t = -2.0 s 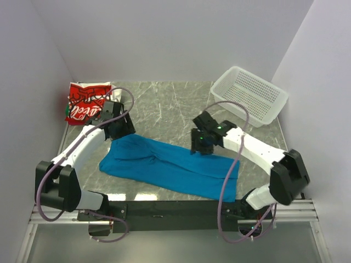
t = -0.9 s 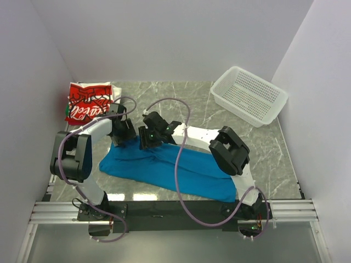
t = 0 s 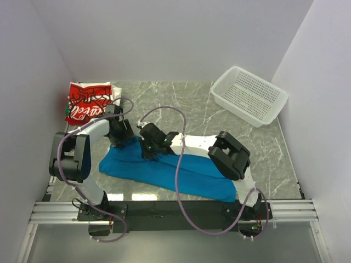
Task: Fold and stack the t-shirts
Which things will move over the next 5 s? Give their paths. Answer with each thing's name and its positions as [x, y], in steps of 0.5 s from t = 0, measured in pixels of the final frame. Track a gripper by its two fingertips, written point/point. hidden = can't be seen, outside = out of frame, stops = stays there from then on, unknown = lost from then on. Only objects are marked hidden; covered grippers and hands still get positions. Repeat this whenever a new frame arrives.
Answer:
blue t-shirt: [168, 168] [168, 168] [168, 168] [168, 168] [168, 168] [169, 166] [172, 160] [176, 153] [177, 153] [176, 152] [176, 150]
robot's left gripper: [123, 147]/[134, 141] [123, 147]/[134, 141] [123, 147]/[134, 141] [119, 142]/[131, 136] [123, 155]/[134, 148] [129, 150]/[141, 145] [136, 131]/[148, 126] [155, 114]/[166, 111] [146, 118]/[159, 115] [147, 128]/[159, 124] [152, 120]/[163, 116]
robot's right gripper: [143, 157]/[143, 157] [141, 169]/[143, 167] [139, 158]/[143, 155] [167, 160]/[172, 159] [190, 164]/[195, 164] [189, 166]/[194, 166] [190, 172]/[195, 172] [180, 171]/[185, 171] [192, 168]/[197, 168] [196, 176]/[201, 175] [186, 177]/[190, 176]

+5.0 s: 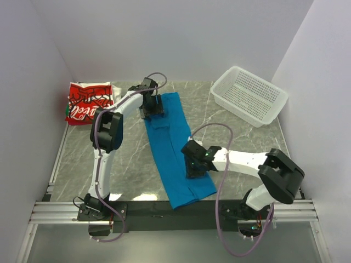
blue t-shirt: [176, 151] [173, 143] [172, 135] stops
robot's left gripper: [151, 120]/[163, 117] [155, 111]/[167, 108] [153, 105]/[163, 100] [149, 101]/[160, 96] [142, 158]/[155, 154] [133, 170]/[147, 165] [133, 173]/[147, 167] [136, 181]/[150, 177] [142, 189]/[156, 186] [147, 187]/[158, 185] [153, 186]/[158, 185]
robot's right gripper: [187, 177]/[192, 176] [177, 172]/[181, 172] [177, 164]/[181, 164] [178, 162]/[183, 160] [196, 177]/[202, 176] [198, 179]/[204, 179] [197, 179]/[202, 179] [197, 181]/[200, 181] [197, 182]/[197, 182] stops

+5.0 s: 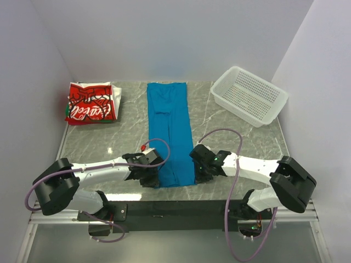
blue t-shirt: [172, 135] [172, 136] [171, 142] [171, 143] [170, 138] [170, 130] [169, 126] stops
robot's left gripper: [154, 186]/[158, 185] [156, 187]/[156, 187] [154, 196]/[154, 196] [159, 193]/[159, 193] [157, 172]/[157, 172] [153, 150]/[153, 150] [149, 134]/[149, 134] [149, 129]/[149, 129] [149, 126]/[149, 126] [139, 120]/[154, 114] [159, 132]/[174, 127]
robot's right gripper: [196, 182]/[196, 182] [196, 184]/[196, 184] [198, 190]/[198, 190] [192, 183]/[192, 183] [187, 166]/[187, 166] [185, 147]/[185, 147] [186, 133]/[186, 133] [186, 128]/[186, 128] [185, 123]/[185, 123] [184, 120]/[190, 120] [177, 123]/[182, 124]

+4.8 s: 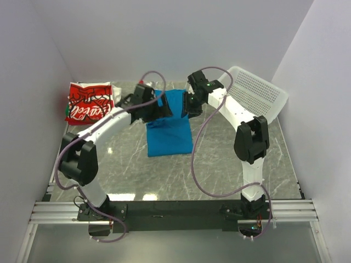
robot's left gripper: [156, 120]/[171, 115] [157, 132]/[172, 128] [151, 123]/[166, 120] [149, 114]/[164, 110] [140, 144]/[155, 139] [136, 154]/[151, 149] [134, 157]/[150, 151] [135, 160]/[149, 155] [141, 155]/[150, 153] [143, 155]/[149, 153] [148, 154]/[148, 154]
robot's right gripper: [182, 117]/[187, 118] [178, 144]/[183, 144] [178, 148]/[183, 148] [180, 149]/[185, 149] [187, 144]/[193, 144] [190, 150]/[196, 151] [189, 151]/[192, 152] [189, 152]/[189, 152] stops

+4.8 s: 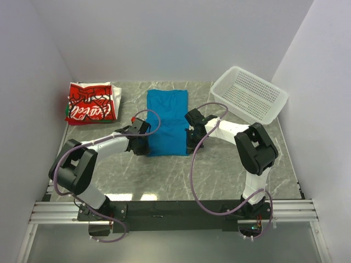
blue t-shirt: [168, 123] [168, 132] [168, 143] [173, 158] [175, 166] [175, 163] [175, 160] [175, 158] stops
robot's left gripper: [147, 154]/[148, 153] [147, 157]/[147, 157] [149, 173]/[149, 173] [148, 191]/[148, 191] [153, 182]/[153, 182] [156, 165]/[156, 165] [156, 152]/[156, 152] [155, 146]/[155, 146] [158, 139]/[158, 139] [155, 139]/[160, 138] [150, 129]/[166, 124]
robot's right gripper: [188, 153]/[188, 153] [187, 155]/[187, 155] [190, 171]/[190, 171] [197, 190]/[197, 190] [197, 186]/[197, 186] [194, 163]/[194, 163] [194, 152]/[194, 152] [191, 143]/[191, 143] [192, 140]/[192, 140] [192, 139]/[192, 139] [190, 125]/[195, 125]

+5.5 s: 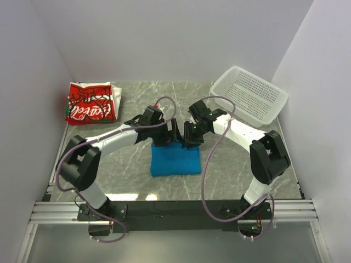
blue t-shirt: [175, 156] [175, 156] [175, 156] [175, 156] [176, 156] [177, 155] [179, 154] [164, 137] [140, 107] [113, 93] [94, 88]
robot's left gripper: [169, 145]/[183, 142] [163, 139]/[177, 135] [154, 139]/[169, 134] [148, 164]/[161, 159] [153, 166]/[164, 159] [167, 162]/[178, 157] [172, 158]/[173, 158] [151, 144]/[152, 144] [140, 104]/[140, 104] [102, 85]/[102, 85] [83, 91]/[84, 91]
robot's right gripper: [182, 148]/[186, 148] [185, 160]/[189, 161] [186, 162]/[190, 162] [186, 161]/[190, 162] [186, 162]/[190, 162] [186, 162]/[190, 163] [186, 163]/[190, 163] [186, 160]/[190, 160] [186, 159]/[190, 159] [184, 163]/[188, 163] [180, 169]/[184, 169]

